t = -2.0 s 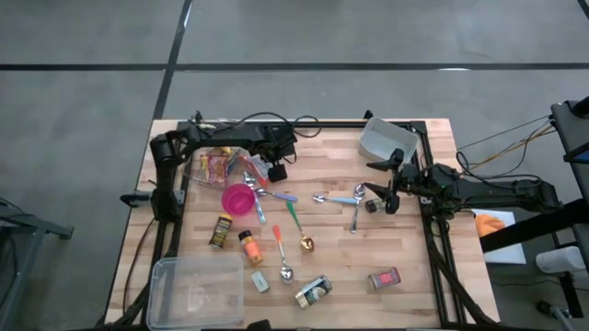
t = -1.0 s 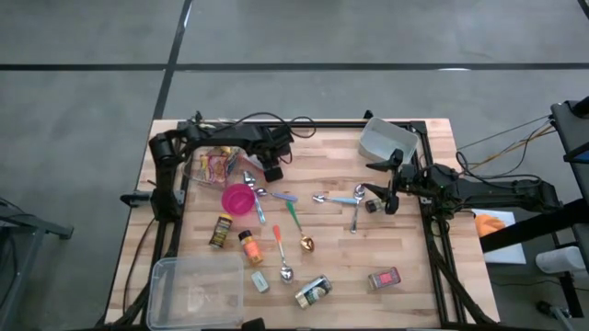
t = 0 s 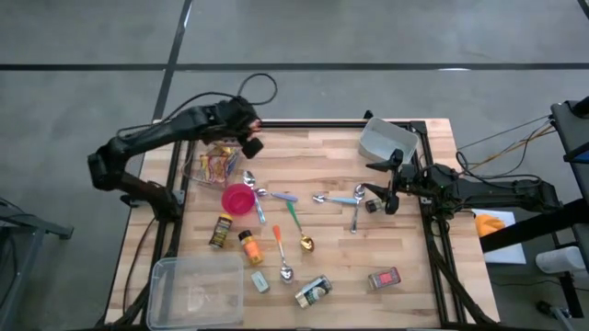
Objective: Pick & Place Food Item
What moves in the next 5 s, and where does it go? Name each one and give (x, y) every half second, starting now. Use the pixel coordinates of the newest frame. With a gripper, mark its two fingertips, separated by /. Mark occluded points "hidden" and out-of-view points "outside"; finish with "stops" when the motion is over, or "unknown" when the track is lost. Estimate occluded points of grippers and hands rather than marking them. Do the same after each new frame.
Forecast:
silver and orange snack packet: (244, 131) (231, 145) (219, 158) (212, 163) stops
robot's left gripper: (248, 128)/(249, 129) (220, 143)/(222, 144) (223, 154)/(225, 155) (221, 152)/(223, 153) (223, 155)/(225, 157) (221, 156)/(227, 162) (217, 146)/(229, 158) (220, 133)/(234, 145) (221, 133)/(236, 143) (218, 147)/(235, 152) (209, 182)/(228, 185)

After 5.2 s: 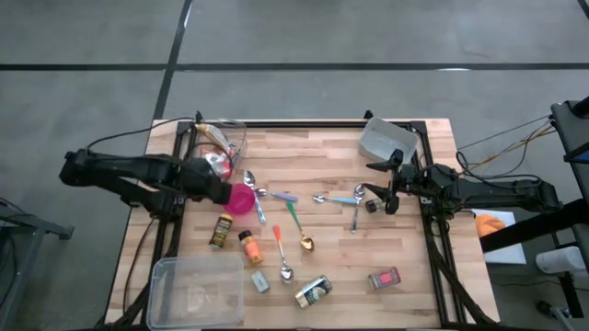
dark spice jar with yellow lid: (221, 231) (221, 231) (221, 231) (219, 231) (220, 232) (219, 232) (211, 222) (205, 235) (200, 256) (200, 282) hidden
robot's left gripper: (205, 192)/(224, 195) (209, 214)/(228, 220) (214, 225)/(231, 230) (216, 228)/(227, 231) (218, 229)/(230, 233) (218, 231)/(229, 234) (211, 221)/(222, 225) (205, 214)/(216, 219) (200, 246)/(212, 251) (199, 277)/(214, 277) (206, 285)/(221, 284)

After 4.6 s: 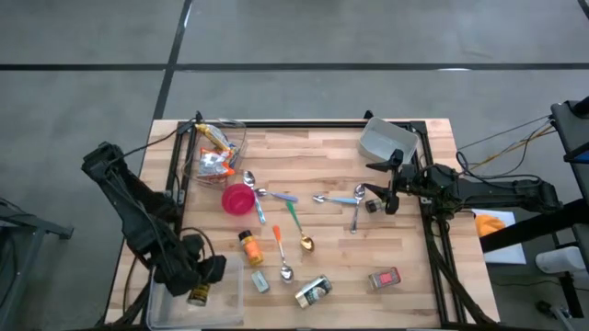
dark spice jar with yellow lid: (201, 288) hidden hidden hidden hidden (221, 289) stops
robot's left gripper: (199, 282)/(214, 282) (208, 284)/(223, 283) (212, 283)/(227, 281) (212, 283)/(227, 281) (210, 285)/(230, 283) (202, 281)/(221, 280) (210, 229)/(228, 228) (226, 238)/(245, 229) (241, 241)/(259, 233) (239, 235)/(257, 229) (240, 241)/(258, 235)

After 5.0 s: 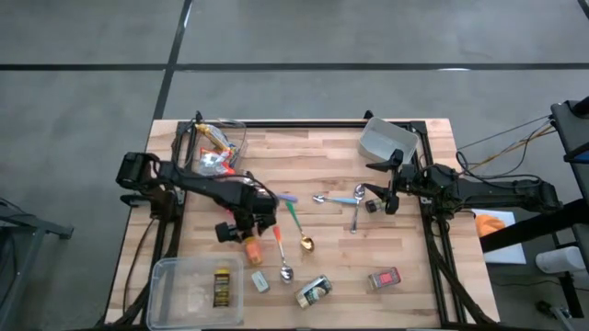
orange spice jar with black lid: (251, 247) (255, 247) (256, 247) (255, 245) (252, 231) (253, 211) (223, 251) (191, 286) (189, 288) (201, 290) hidden
robot's left gripper: (241, 242)/(258, 236) (244, 242)/(257, 237) (246, 242)/(257, 237) (246, 241)/(257, 237) (243, 222)/(253, 217) (246, 202)/(256, 196) (224, 239)/(235, 233) (185, 273)/(199, 268) (181, 272)/(196, 270) (193, 280)/(207, 279) (196, 278)/(210, 277)

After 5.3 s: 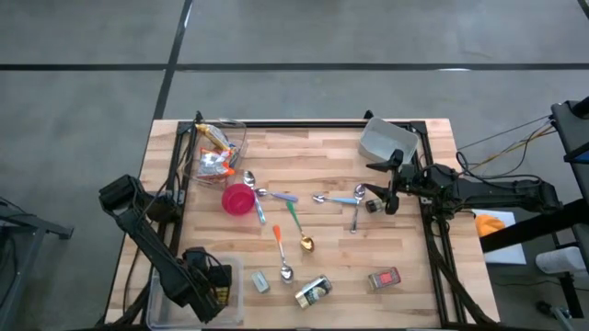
robot's left gripper: (197, 277)/(211, 276) (194, 278)/(213, 276) (187, 276)/(208, 275) (197, 266)/(216, 255) (221, 273)/(241, 262) (249, 280)/(270, 267) (254, 277)/(275, 270) (257, 279)/(277, 272) (251, 279)/(271, 272) (250, 276)/(270, 270) (255, 255)/(276, 255)

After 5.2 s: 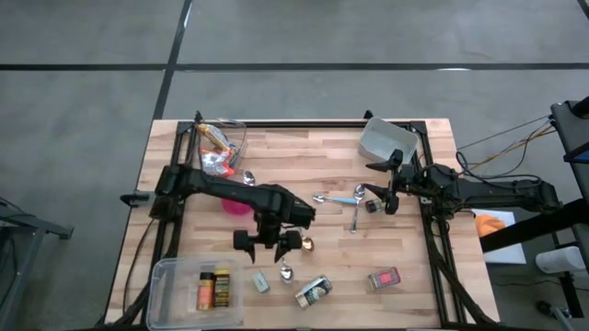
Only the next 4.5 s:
robot's left gripper: (253, 261)/(274, 261) (257, 274)/(277, 272) (255, 280)/(275, 278) (266, 270)/(285, 266) (262, 275)/(282, 272) (259, 275)/(279, 273) (256, 265)/(276, 265) (261, 261)/(280, 266) (260, 264)/(278, 270) (259, 266)/(276, 274)

